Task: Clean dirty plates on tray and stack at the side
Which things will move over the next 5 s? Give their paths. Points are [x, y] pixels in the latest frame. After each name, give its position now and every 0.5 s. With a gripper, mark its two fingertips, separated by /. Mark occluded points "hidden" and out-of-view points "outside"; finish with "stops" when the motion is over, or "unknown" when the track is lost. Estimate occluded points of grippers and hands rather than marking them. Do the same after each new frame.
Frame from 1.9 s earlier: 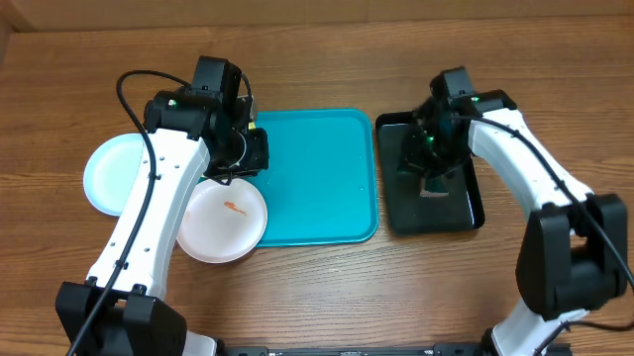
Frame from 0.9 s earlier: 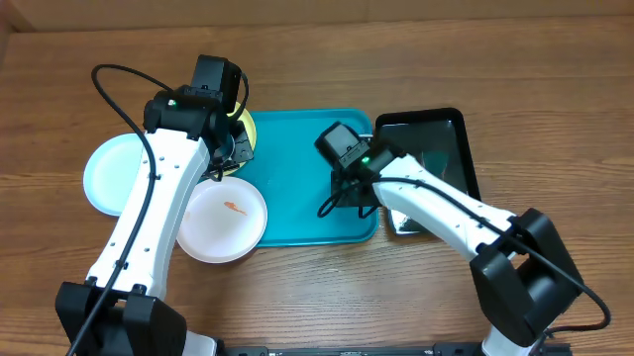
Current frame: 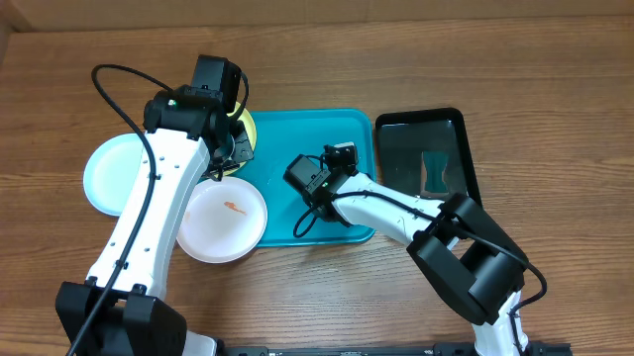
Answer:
robot's left gripper: [224, 160]/[225, 160] [223, 160]/[224, 160] [223, 160]/[224, 160] [223, 160]/[224, 160] [223, 160]/[224, 160] [223, 160]/[224, 160] [223, 160]/[224, 160] [223, 159]/[224, 159] [193, 152]/[209, 146] [140, 131]/[162, 121] [168, 143]/[187, 137]
robot's right gripper: [360, 191]/[360, 191] [368, 191]/[368, 191] [374, 192]/[374, 192] [379, 193]/[379, 193] [371, 220]/[371, 220] [373, 231]/[373, 231] [374, 235]/[374, 235] [354, 159]/[362, 158] [430, 125]/[459, 131] [439, 116]/[488, 129] [439, 115]/[488, 128]

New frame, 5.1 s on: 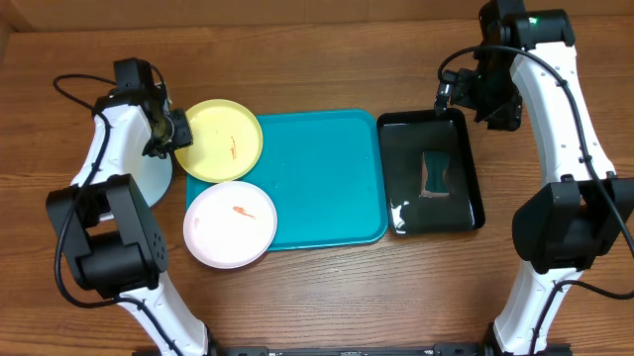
yellow plate: [218, 140] [229, 139] [229, 139] [229, 139] [229, 139] [234, 136] [261, 141] [305, 165] [322, 169] stops
robot's left gripper: [170, 144]/[187, 139] [188, 148]/[197, 144] [226, 151]/[234, 149] [189, 116]/[208, 114] [186, 123]/[205, 122] [188, 131]/[199, 131] [217, 138]/[217, 138] [265, 161]/[265, 161] [273, 165]/[285, 162] [277, 163]/[290, 162] [277, 159]/[290, 159]

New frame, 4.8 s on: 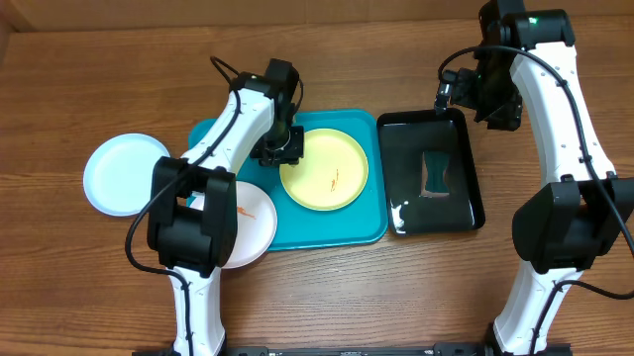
robot's left gripper: [278, 163]/[292, 163] [277, 153]/[289, 153] [273, 165]/[273, 165] [277, 164]/[277, 164] [278, 161]/[278, 161] stops
robot's right gripper: [439, 115]/[487, 127] [439, 114]/[487, 127] [439, 115]/[487, 127] [438, 107]/[486, 120] [434, 121]/[468, 131] [422, 169]/[450, 171] [422, 173]/[449, 174] [424, 177]/[447, 177] [425, 177]/[446, 178] [435, 176]/[436, 176] [438, 181]/[438, 181]

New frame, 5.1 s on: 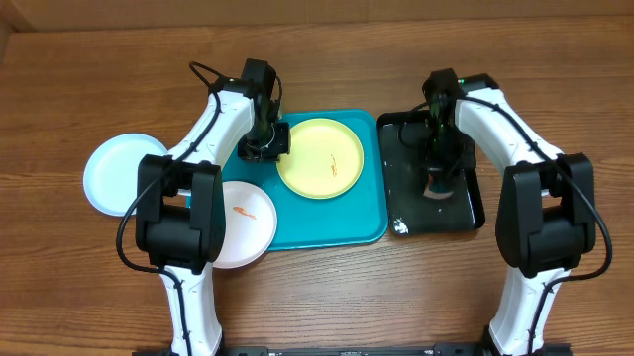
green and orange sponge: [439, 177] [441, 165] [440, 164] [440, 167] [433, 150] [348, 141] [343, 151] [343, 159] [345, 164] [346, 162] [353, 155]
robot's right gripper: [438, 179]/[439, 179] [440, 166]/[440, 166] [440, 166]/[440, 166] [441, 169]/[441, 169] [428, 150]/[428, 150] [344, 146]/[344, 146] [335, 155]/[335, 155] [345, 163]/[345, 163] [344, 168]/[345, 168] [320, 177]/[320, 177] [326, 160]/[326, 160]

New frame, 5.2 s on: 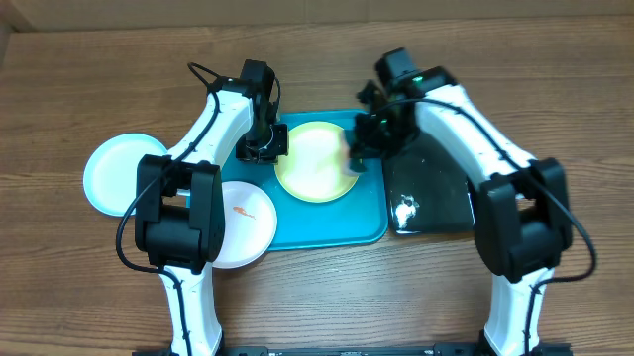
yellow plate: [318, 161] [318, 161] [318, 161] [320, 161] [322, 161] [316, 158] [316, 145] [360, 115] [407, 132] [419, 119] [423, 117]
green and orange sponge: [356, 152] [429, 170] [438, 174] [436, 175] [435, 176] [434, 176] [434, 176] [434, 176] [434, 176] hidden hidden
robot's left gripper: [276, 162]/[276, 162] [276, 161]/[276, 161] [276, 161]/[276, 161] [274, 161]/[278, 160] [276, 160]/[283, 159] [285, 163]/[285, 163] [265, 146]/[266, 146] [317, 116]/[317, 116] [362, 124]/[362, 124] [388, 120]/[388, 120] [396, 115]/[396, 116]
robot's right gripper: [356, 157]/[356, 157] [428, 172]/[428, 172] [432, 176]/[443, 175] [429, 148]/[464, 147] [494, 140]/[543, 153] [499, 141]/[548, 155] stops

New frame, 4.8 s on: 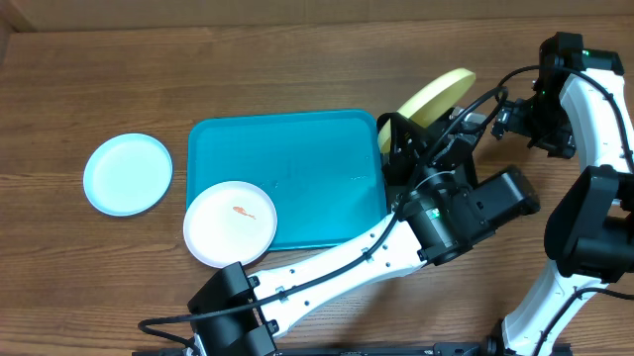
yellow plate: [426, 111] [419, 126] [373, 127] [266, 120] [199, 129] [167, 149] [135, 169] [128, 173] stops
robot's left gripper: [393, 115]/[394, 115] [387, 124]/[387, 124] [330, 133]/[330, 133] [226, 131]/[226, 131] [102, 178]/[102, 178] [79, 196]/[80, 195] [80, 210]/[101, 175] [157, 206]/[176, 178] [161, 203]/[182, 189] [171, 239]/[186, 228] [180, 249]/[187, 243]

